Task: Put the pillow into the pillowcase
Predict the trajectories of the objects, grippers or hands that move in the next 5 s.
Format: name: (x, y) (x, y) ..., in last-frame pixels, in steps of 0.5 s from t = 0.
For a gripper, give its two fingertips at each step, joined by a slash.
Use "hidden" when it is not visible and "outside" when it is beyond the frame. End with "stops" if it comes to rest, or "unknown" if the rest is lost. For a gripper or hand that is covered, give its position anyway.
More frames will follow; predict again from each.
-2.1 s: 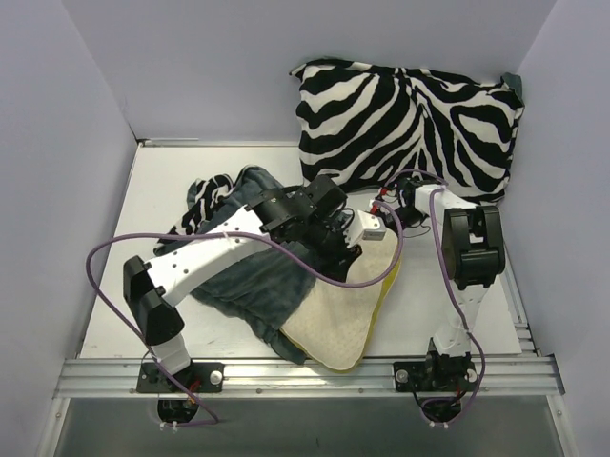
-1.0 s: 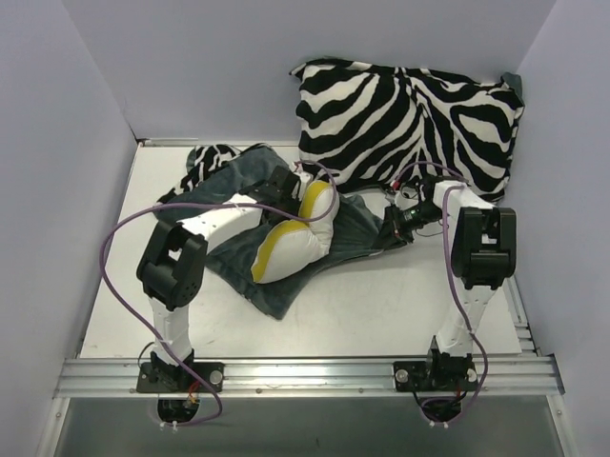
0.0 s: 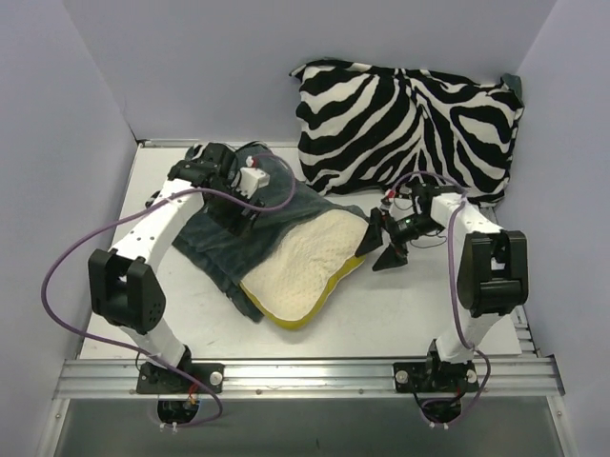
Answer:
cream pillow with yellow edge: (284, 252) (291, 249) (282, 246) (284, 246) (279, 236) (269, 222) (267, 228) (267, 236) (273, 252) (278, 257) (278, 258)
grey pillowcase with zebra side: (248, 225) (244, 238) (240, 234) (236, 235) (229, 227) (220, 220) (221, 225) (227, 236) (237, 254) (240, 260) (239, 260)
robot's left gripper: (229, 224)/(250, 240) (264, 273)/(264, 273) (243, 236)/(256, 241) (215, 203)/(236, 205) (181, 203)/(201, 216) (251, 313)/(237, 348) (257, 303)/(256, 306) (332, 318)/(331, 319) (276, 221)/(289, 255) (275, 239)/(293, 254) (298, 212)/(314, 224)
robot's right gripper: (355, 255)/(370, 268) (334, 249)/(335, 250) (346, 242)/(367, 243) (310, 308)/(313, 272) (302, 286)/(302, 284) (294, 255)/(294, 254) (294, 261)/(295, 259) (278, 271)/(279, 270) (289, 297)/(296, 293) (344, 259)/(354, 261) (344, 228)/(354, 234)

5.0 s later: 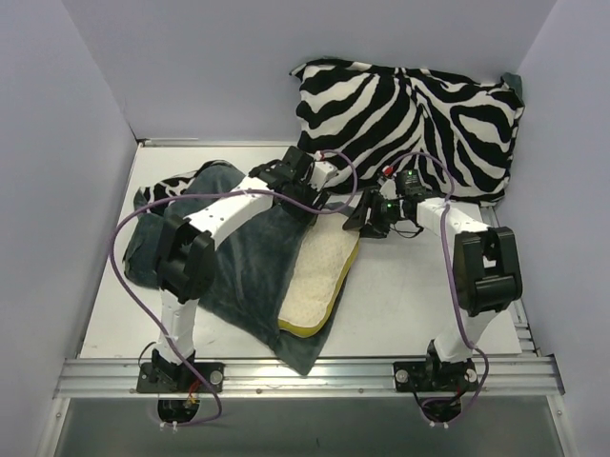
cream pillow with yellow edge: (278, 258) (275, 257) (273, 255) (274, 254) (269, 249) (258, 252) (250, 265) (250, 264) (245, 257) stops
grey pillowcase with zebra side: (239, 260) (244, 259) (246, 255) (244, 255) (241, 251) (233, 256) (224, 269) (224, 269) (220, 264) (224, 262) (232, 261)
robot's left gripper: (298, 212)/(314, 224) (340, 211)/(340, 211) (329, 202)/(343, 208) (283, 252)/(301, 268) (309, 283)/(309, 283) (331, 272)/(331, 272) (290, 263)/(300, 279) (315, 235)/(332, 259) (306, 245)/(306, 245) (306, 239)/(306, 239) (284, 235)/(296, 246)
robot's right gripper: (343, 228)/(353, 235) (334, 228)/(335, 229) (336, 216)/(343, 226) (328, 273)/(340, 282) (317, 275)/(318, 276) (301, 251)/(302, 252) (326, 258)/(333, 266) (341, 242)/(350, 248) (331, 248)/(344, 256) (313, 248)/(313, 248) (359, 254)/(360, 254)

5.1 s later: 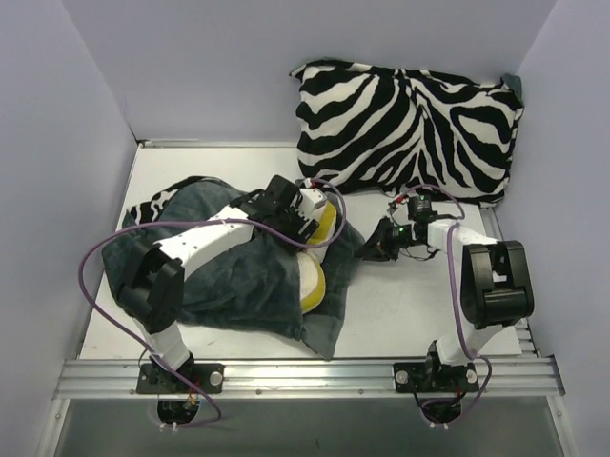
cream pillow with yellow edge: (249, 255) (258, 257) (263, 258) (253, 252) (232, 244) (241, 247) (257, 252) stops
grey pillowcase with zebra side: (234, 261) (237, 261) (240, 260) (243, 254) (242, 245) (242, 248) (245, 253) stops
robot's left gripper: (285, 231)/(302, 248) (337, 236)/(348, 254) (327, 243)/(334, 250) (308, 227)/(313, 234) (257, 209)/(260, 217) (300, 218)/(307, 238) (333, 220)/(346, 239) (302, 215)/(314, 225) (358, 217)/(358, 217) (299, 225)/(314, 235) (263, 277)/(278, 284)
robot's right gripper: (356, 256)/(356, 257) (349, 261)/(350, 261) (364, 267)/(364, 267) (380, 263)/(380, 263) (394, 255)/(394, 255) (389, 255)/(389, 255) (368, 253)/(368, 253) (358, 259)/(358, 259) (327, 241)/(327, 241) (340, 231)/(349, 247) (336, 280)/(343, 284)

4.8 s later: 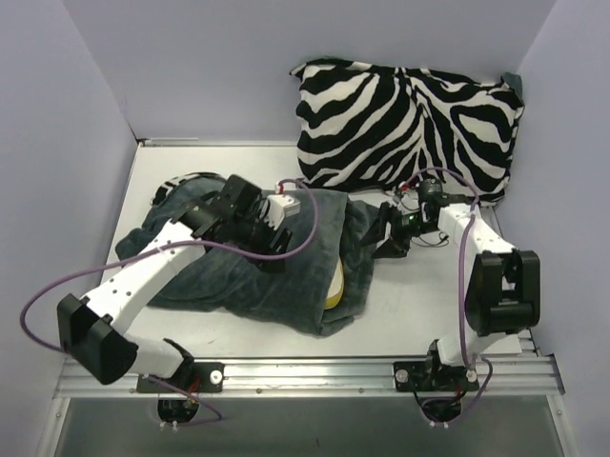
cream pillow with yellow edge: (262, 252) (260, 252) (258, 252) (252, 251) (244, 249) (246, 248) (250, 248) (266, 252) (280, 253) (284, 252) (283, 245)
grey pillowcase with zebra side: (250, 252) (249, 252) (249, 252) (245, 252) (240, 252) (241, 251) (245, 251) (259, 256) (269, 259) (268, 254) (269, 249)
robot's left gripper: (271, 259)/(285, 272) (286, 283)/(300, 295) (312, 298)/(313, 299) (345, 278)/(345, 278) (244, 229)/(266, 238) (133, 178)/(157, 183) (141, 177)/(152, 182) (148, 176)/(165, 184) (168, 198)/(183, 209) (168, 196)/(168, 196) (162, 155)/(189, 170)
robot's right gripper: (359, 247)/(369, 256) (329, 292)/(333, 295) (325, 292)/(326, 292) (295, 268)/(295, 269) (344, 270)/(356, 277) (323, 260)/(339, 266) (330, 279)/(330, 279) (351, 282)/(351, 282) (365, 283)/(365, 283) (370, 280)/(370, 280) (353, 263)/(366, 267)

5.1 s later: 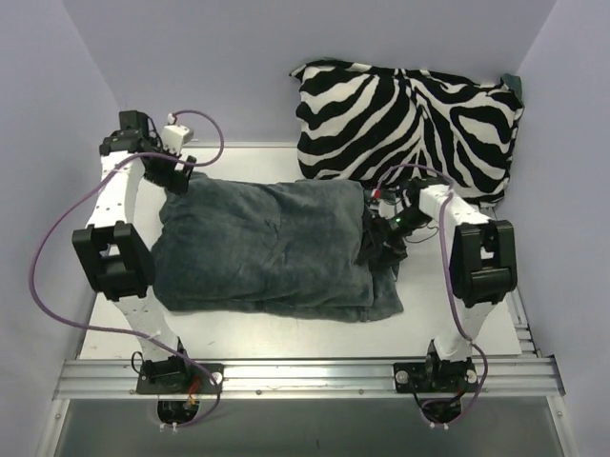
cream pillow with yellow edge: (283, 244) (275, 242) (265, 239) (267, 240) (257, 240) (231, 240) (236, 243) (242, 239) (253, 234) stops
grey pillowcase with zebra side: (269, 248) (262, 244) (255, 239) (257, 240) (251, 239) (235, 235) (239, 236) (244, 233) (256, 232) (261, 234) (263, 234)
robot's left gripper: (162, 177)/(188, 191) (187, 275)/(187, 275) (164, 215)/(189, 225) (309, 206)/(335, 225) (306, 220)/(323, 231) (298, 236)/(299, 236) (308, 224)/(308, 224) (307, 222)/(308, 222) (292, 228)/(293, 228) (312, 246)/(313, 246) (323, 241)/(324, 241)
robot's right gripper: (358, 262)/(374, 268) (357, 298)/(357, 298) (350, 265)/(357, 268) (362, 254)/(370, 259) (373, 262)/(384, 270) (364, 240)/(373, 244) (324, 245)/(332, 252) (314, 233)/(317, 235) (360, 243)/(360, 244) (357, 239)/(359, 240) (339, 248)/(354, 255)

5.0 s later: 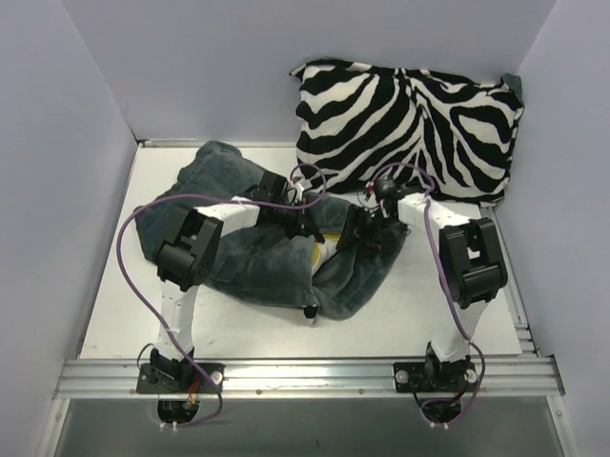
cream pillow with yellow edge: (257, 234) (254, 232) (258, 236) (269, 240) (273, 242) (274, 243) (280, 245) (286, 246) (287, 244) (290, 238) (291, 238)
grey pillowcase with zebra side: (264, 234) (256, 230) (255, 229) (264, 233) (269, 235) (270, 236) (273, 237) (276, 236) (276, 235) stops
robot's left gripper: (323, 241)/(324, 241) (314, 236)/(314, 236) (328, 244)/(328, 244) (312, 226)/(333, 226) (322, 213)/(344, 225) (321, 219)/(344, 233) (332, 224)/(353, 242) (330, 226)/(330, 226) (340, 227)/(342, 228) (312, 221)/(334, 232) (333, 243)/(355, 264)
robot's right gripper: (339, 248)/(354, 255) (363, 248)/(363, 248) (361, 228)/(361, 228) (376, 246)/(376, 246) (386, 231)/(396, 235) (358, 243)/(366, 247) (366, 234)/(366, 234) (389, 210)/(389, 210) (355, 222)/(355, 222) (361, 205)/(362, 206) (384, 233)/(393, 244)

